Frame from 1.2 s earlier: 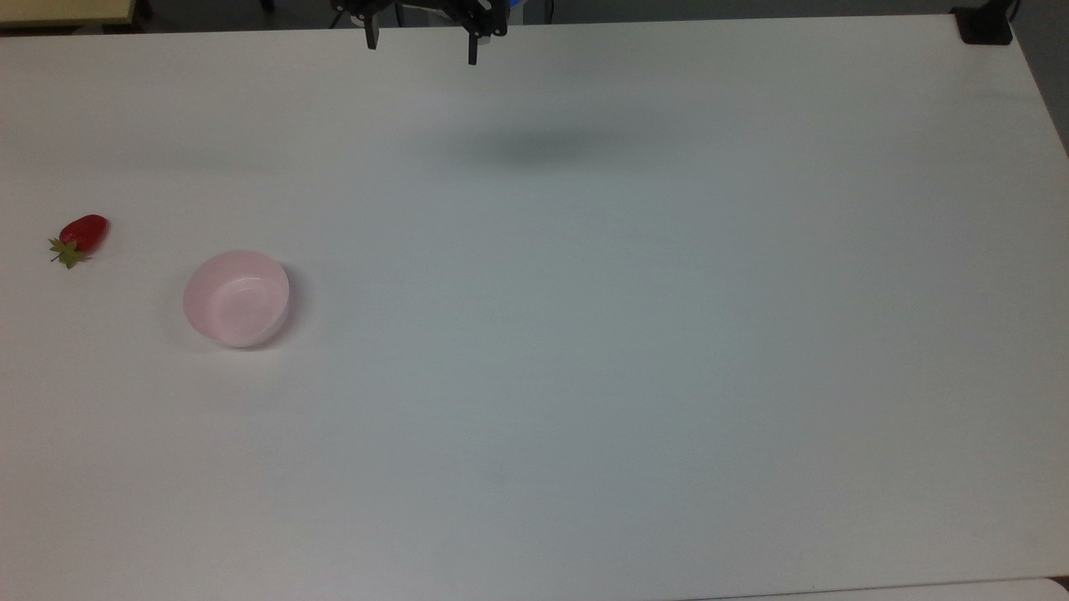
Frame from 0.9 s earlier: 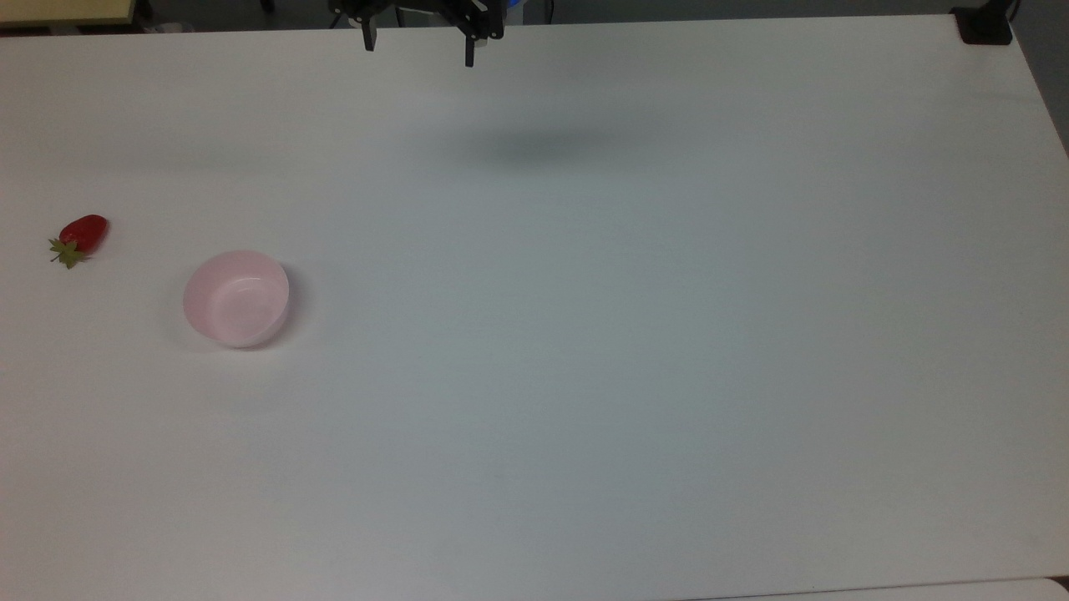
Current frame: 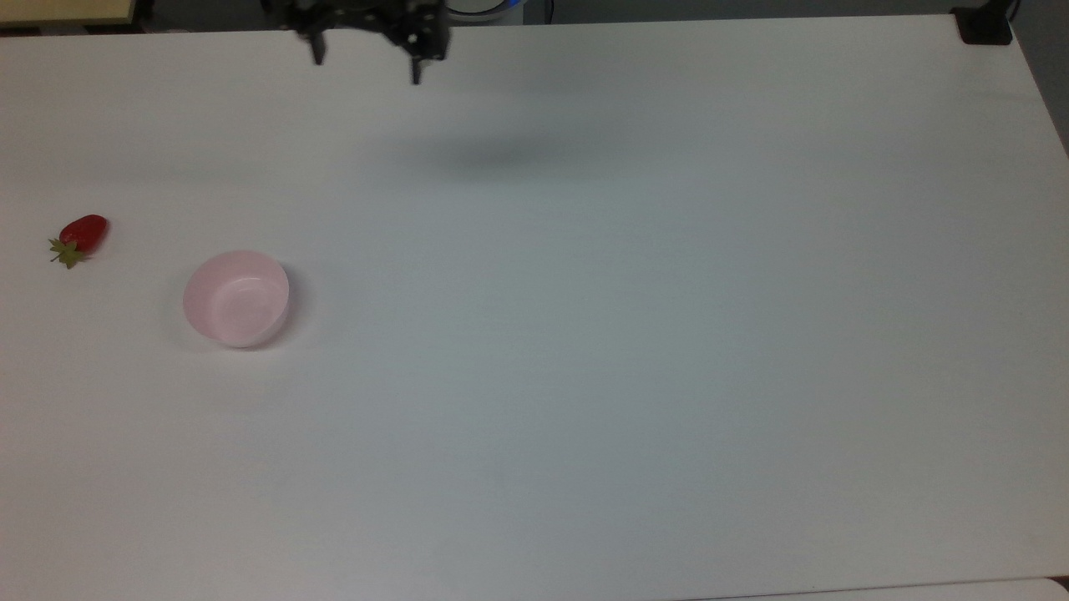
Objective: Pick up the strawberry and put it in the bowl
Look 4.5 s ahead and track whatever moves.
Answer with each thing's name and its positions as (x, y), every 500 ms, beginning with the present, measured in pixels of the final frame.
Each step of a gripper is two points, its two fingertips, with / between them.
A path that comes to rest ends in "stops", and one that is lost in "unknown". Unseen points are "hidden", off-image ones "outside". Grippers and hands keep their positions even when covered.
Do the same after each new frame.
red strawberry: (80, 239) (80, 239) (80, 239) (80, 239) (78, 238) (86, 234) (121, 233) (218, 276) (252, 299) (252, 297)
black two-finger gripper: (319, 63)/(416, 82) (150, 111)/(233, 143) (59, 160)/(125, 199) (60, 201)/(117, 239) (55, 220)/(99, 252) (73, 229)/(100, 248) (108, 228)/(137, 245) (208, 254)/(257, 273) (282, 195)/(374, 220) (377, 92)/(476, 107)

